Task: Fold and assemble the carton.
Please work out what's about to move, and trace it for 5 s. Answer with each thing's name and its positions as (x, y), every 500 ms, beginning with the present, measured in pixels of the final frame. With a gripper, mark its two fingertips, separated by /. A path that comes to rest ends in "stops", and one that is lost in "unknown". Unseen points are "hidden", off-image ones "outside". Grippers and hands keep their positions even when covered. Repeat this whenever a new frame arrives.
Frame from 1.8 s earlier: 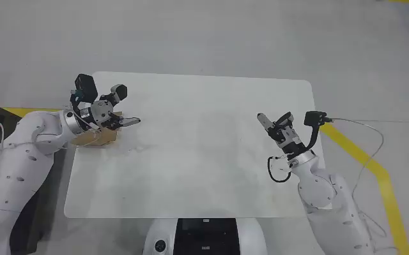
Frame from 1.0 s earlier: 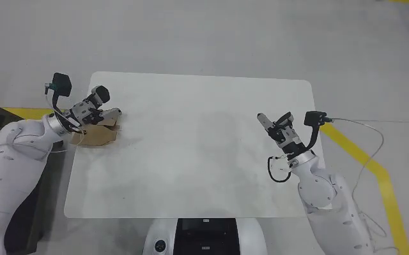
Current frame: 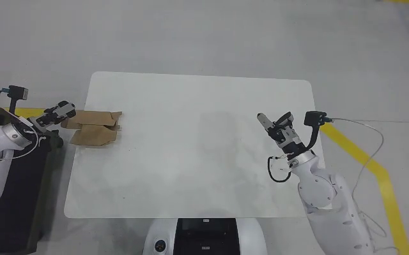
brown cardboard carton: (93, 127) (93, 127) (93, 127) (93, 127) (93, 127) (95, 126) (90, 113) (81, 93) (101, 93) (122, 98) (132, 98)
robot's left gripper: (72, 106)/(72, 106) (66, 108)/(66, 104) (36, 117)/(33, 101) (57, 128)/(59, 110) (69, 130)/(69, 109) (73, 122)/(71, 108) (69, 105)/(68, 103) (52, 80)/(51, 79) (71, 70)/(70, 70) (105, 75)/(105, 75) (106, 75)/(106, 75)

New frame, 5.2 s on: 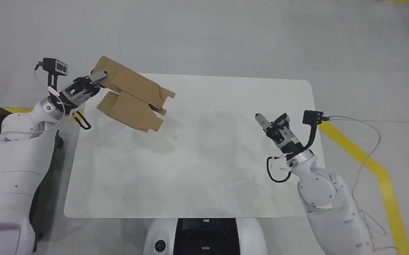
brown cardboard carton: (133, 96) (151, 94) (155, 95) (158, 96) (169, 100) (175, 103) (174, 103) stops
robot's left gripper: (107, 72)/(107, 72) (130, 71)/(130, 70) (132, 72)/(131, 72) (132, 72)/(132, 72) (149, 77)/(149, 76) (154, 80)/(154, 80) (150, 79)/(150, 79) (153, 82)/(153, 82) (155, 83)/(154, 83) (153, 83)/(153, 83) (151, 81)/(151, 81)
robot's right gripper: (256, 116)/(276, 115) (232, 137)/(230, 141) (225, 135)/(221, 139) (225, 135)/(222, 139) (204, 140)/(195, 143) (199, 137)/(189, 140) (199, 134)/(189, 138) (200, 130)/(188, 135) (198, 128)/(185, 134) (190, 125)/(185, 131) (180, 127)/(180, 130)

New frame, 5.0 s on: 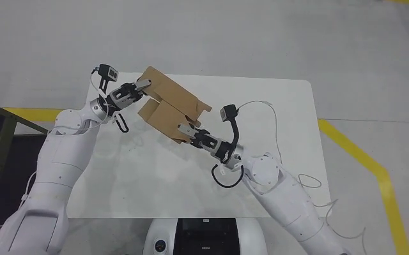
brown cardboard carton: (173, 106) (173, 106) (174, 117) (173, 124) (174, 127) (173, 130) (172, 132) (170, 129) (165, 121) (163, 116) (168, 121)
robot's left gripper: (151, 81)/(151, 81) (151, 81)/(151, 81) (145, 84)/(136, 75) (144, 97)/(129, 87) (151, 116)/(136, 102) (160, 125)/(146, 109) (164, 132)/(150, 114) (166, 128)/(163, 124) (160, 120)/(160, 120) (159, 113)/(159, 113) (165, 121)/(165, 121)
robot's right gripper: (180, 127)/(181, 130) (180, 128)/(180, 128) (181, 129)/(181, 129) (181, 135)/(181, 135) (185, 134)/(185, 135) (184, 137)/(184, 137) (182, 136)/(182, 137) (182, 136)/(182, 136) (189, 124)/(184, 137) (208, 125)/(191, 137) (213, 118)/(190, 131)

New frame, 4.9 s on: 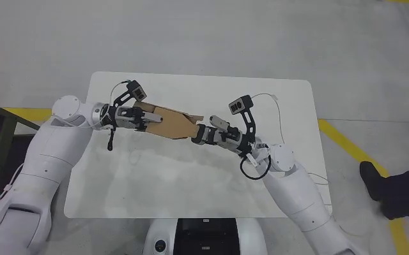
brown cardboard carton: (167, 121) (170, 121) (172, 115) (171, 114) (170, 116) (170, 122) (172, 131) (174, 140) (173, 139) (172, 130) (170, 120)
robot's left gripper: (163, 120)/(163, 120) (165, 117)/(165, 116) (165, 109)/(165, 109) (165, 109)/(165, 109) (163, 110)/(163, 110) (166, 118)/(166, 118) (169, 125)/(169, 125) (171, 137)/(171, 137) (170, 140)/(170, 140) (161, 120)/(161, 120) (167, 116)/(167, 116)
robot's right gripper: (213, 119)/(191, 131) (211, 119)/(186, 133) (199, 125)/(176, 140) (192, 122)/(168, 138) (194, 123)/(172, 138) (211, 114)/(187, 128) (214, 110)/(190, 121) (215, 112)/(193, 121) (211, 114)/(189, 123) (223, 112)/(200, 119) (210, 123)/(186, 131)

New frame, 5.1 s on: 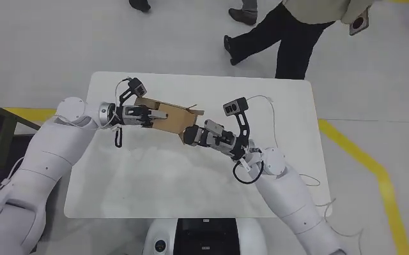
brown cardboard carton: (169, 119) (172, 120) (167, 116) (165, 115) (168, 116) (170, 117) (168, 116) (168, 116) (168, 114) (164, 110) (163, 113)
robot's left gripper: (168, 116)/(168, 116) (173, 120)/(173, 120) (164, 114)/(164, 114) (160, 113)/(160, 112) (160, 112)/(160, 112) (162, 114)/(162, 113) (163, 113)/(163, 113) (164, 111)/(164, 110) (165, 111)/(165, 110) (159, 104)/(159, 103) (159, 109)/(159, 108)
robot's right gripper: (209, 123)/(184, 131) (194, 125)/(174, 134) (210, 120)/(191, 127) (215, 119)/(204, 129) (207, 120)/(200, 130) (197, 122)/(193, 132) (187, 124)/(185, 134) (182, 125)/(182, 134) (182, 121)/(184, 130) (191, 119)/(189, 127) (190, 114)/(187, 124)

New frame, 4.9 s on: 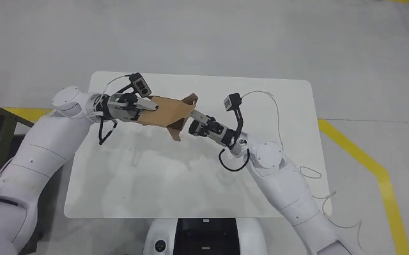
brown cardboard carton: (164, 113) (161, 112) (157, 113) (155, 108) (152, 102) (155, 104) (161, 110) (166, 115) (165, 118) (164, 122) (163, 126)
robot's left gripper: (160, 109)/(159, 108) (158, 106)/(157, 105) (157, 102)/(157, 101) (157, 100)/(157, 100) (154, 100)/(154, 100) (156, 86)/(156, 86) (164, 102)/(163, 102) (167, 107)/(167, 107) (167, 109)/(166, 109) (166, 118)/(166, 117) (166, 122)/(166, 122)
robot's right gripper: (193, 113)/(189, 123) (185, 118)/(183, 127) (178, 122)/(178, 130) (181, 118)/(180, 125) (196, 117)/(186, 124) (183, 132)/(170, 137) (191, 121)/(179, 123) (192, 120)/(179, 123) (196, 121)/(180, 124) (217, 107)/(202, 112) (213, 109)/(198, 114)

